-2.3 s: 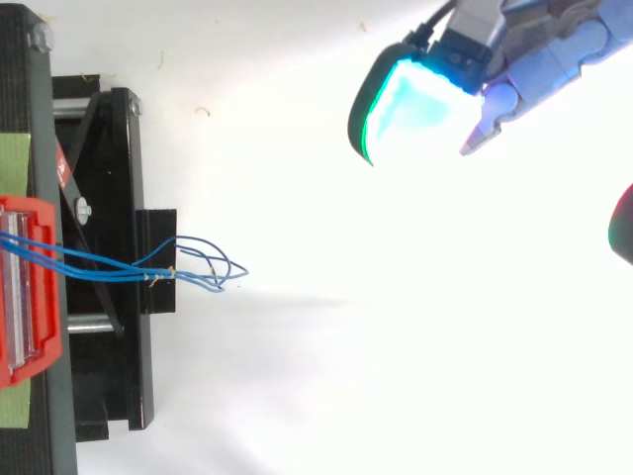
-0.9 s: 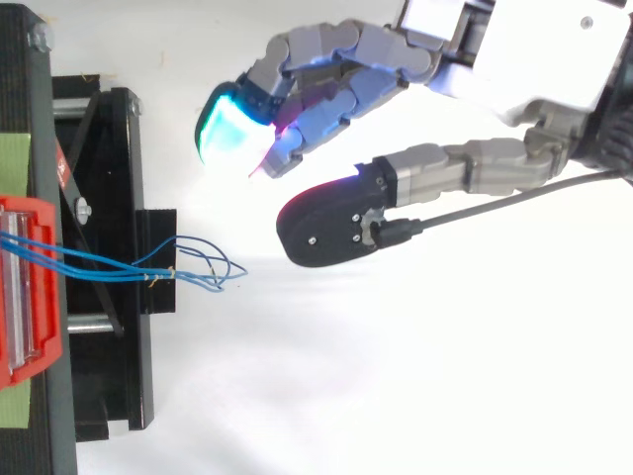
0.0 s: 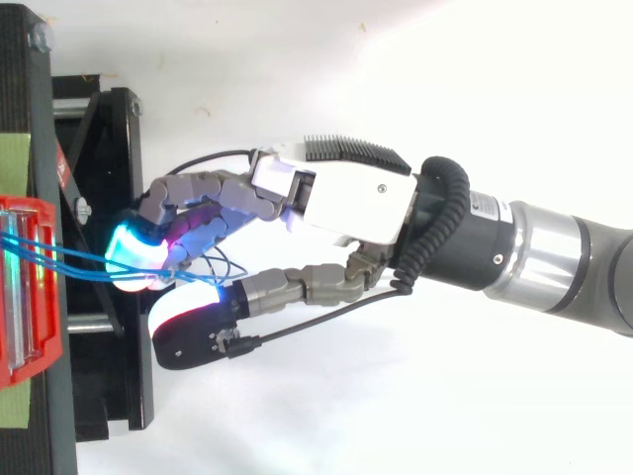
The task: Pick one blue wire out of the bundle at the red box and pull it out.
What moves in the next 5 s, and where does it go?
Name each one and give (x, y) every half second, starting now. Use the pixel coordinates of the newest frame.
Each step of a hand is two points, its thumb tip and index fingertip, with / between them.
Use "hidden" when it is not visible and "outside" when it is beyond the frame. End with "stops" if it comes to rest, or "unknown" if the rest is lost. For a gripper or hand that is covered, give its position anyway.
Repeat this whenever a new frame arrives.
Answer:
blue wire: (139, 268) (139, 268) (139, 268) (139, 268) (139, 268) (137, 266) (135, 264) (140, 271) (150, 282) (160, 292) (176, 305)
blue wire: (129, 273) (129, 273) (129, 273) (129, 273) (129, 273) (128, 271) (127, 270) (133, 276) (142, 287) (152, 298) (167, 312)
blue wire: (125, 279) (125, 279) (125, 278) (125, 278) (125, 278) (124, 276) (123, 275) (129, 281) (138, 291) (148, 301) (163, 314)
five-fingered robot hand: (150, 331)/(133, 290) (151, 327)/(134, 295) (152, 324)/(136, 299) (160, 325)/(144, 308) (162, 315)/(146, 299) (161, 298)/(145, 291) (161, 293)/(145, 287) (172, 314)/(155, 293) (188, 325)/(172, 305) (204, 335)/(189, 316) (237, 356)/(218, 335)

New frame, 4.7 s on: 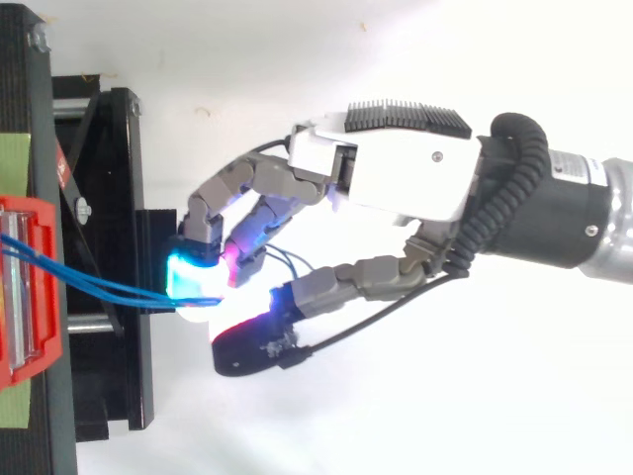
blue wire: (164, 297) (184, 311) (198, 317) (203, 312) (205, 309) (210, 311) (218, 320) (225, 330) (232, 339) (235, 349) (242, 339)
blue wire: (156, 302) (175, 319) (188, 326) (193, 322) (197, 320) (201, 319) (208, 323) (215, 334) (222, 344) (225, 350) (233, 341)
blue wire: (152, 305) (171, 320) (184, 326) (190, 322) (193, 320) (197, 322) (204, 328) (210, 336) (216, 345) (219, 349) (226, 339)
five-fingered robot hand: (211, 339)/(196, 321) (254, 367)/(233, 345) (278, 380)/(259, 354) (275, 372)/(269, 351) (278, 370)/(275, 349) (276, 367)/(277, 349) (269, 355)/(278, 350) (279, 366)/(282, 356) (289, 376)/(286, 363) (298, 394)/(289, 380) (315, 386)/(306, 372)

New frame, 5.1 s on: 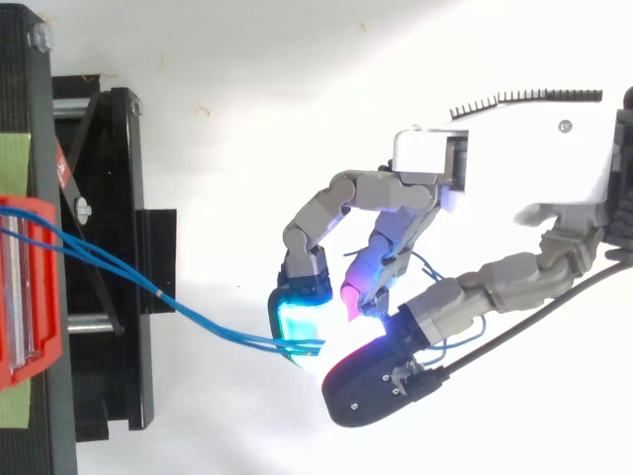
blue wire: (243, 335) (240, 329) (242, 329) (243, 328) (246, 329) (253, 326) (261, 321) (267, 315) (271, 311) (273, 314) (274, 316)
blue wire: (235, 338) (232, 334) (234, 333) (235, 333) (238, 335) (244, 331) (251, 326) (257, 320) (262, 316) stops
blue wire: (228, 336) (226, 335) (228, 335) (229, 335) (232, 337) (238, 333) (245, 328) (251, 320) (256, 315) (257, 317) (258, 320)
five-fingered robot hand: (318, 383)/(310, 369) (330, 391)/(308, 370) (323, 382)/(310, 367) (336, 388)/(312, 368) (350, 397)/(313, 369) (348, 391)/(326, 362) (351, 380)/(338, 357) (361, 378)/(351, 357) (371, 377)/(363, 356) (379, 382)/(364, 357) (385, 392)/(363, 366)

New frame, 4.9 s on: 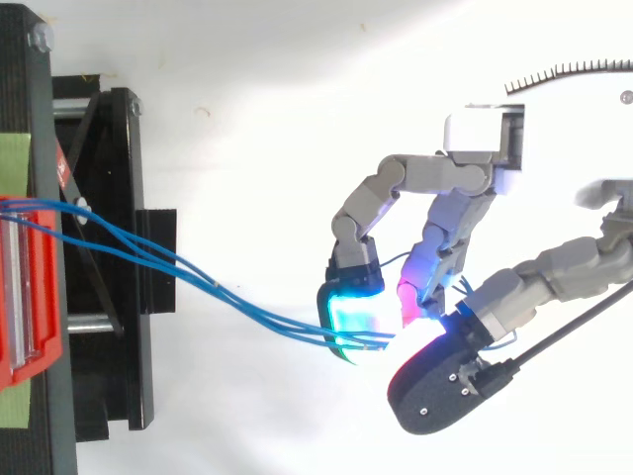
blue wire: (273, 316) (275, 317) (276, 316) (278, 317) (281, 318) (281, 321) (279, 318) (280, 314) (282, 312) (282, 318) (279, 331)
blue wire: (263, 320) (265, 322) (266, 321) (268, 321) (271, 321) (271, 326) (269, 324) (270, 320) (272, 317) (262, 322) (235, 334)
blue wire: (257, 320) (259, 322) (260, 321) (261, 320) (263, 320) (263, 323) (261, 322) (262, 318) (264, 314) (249, 317) (209, 322)
five-fingered robot hand: (384, 390)/(362, 364) (388, 397)/(366, 372) (382, 389)/(368, 369) (374, 372)/(370, 364) (366, 356)/(371, 359) (370, 358)/(366, 357) (367, 356)/(365, 359) (369, 353)/(364, 354) (372, 349)/(365, 347) (365, 351)/(362, 343) (344, 359)/(342, 345)

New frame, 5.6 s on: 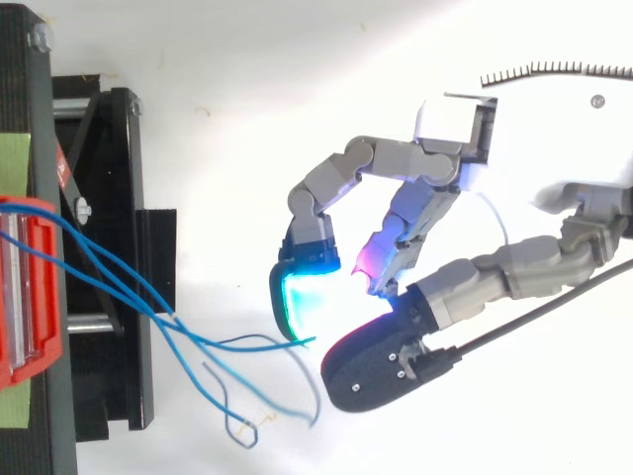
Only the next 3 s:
blue wire: (275, 346) (269, 368) (271, 373) (270, 377) stops
blue wire: (202, 348) (206, 364) (174, 366) (174, 375) (176, 380) (180, 381) (182, 383)
blue wire: (160, 327) (164, 340) (158, 329) (156, 331) stops
five-fingered robot hand: (318, 368)/(318, 346) (319, 394)/(316, 373) (340, 398)/(342, 383) (338, 400)/(340, 384) (335, 403)/(337, 386) stops

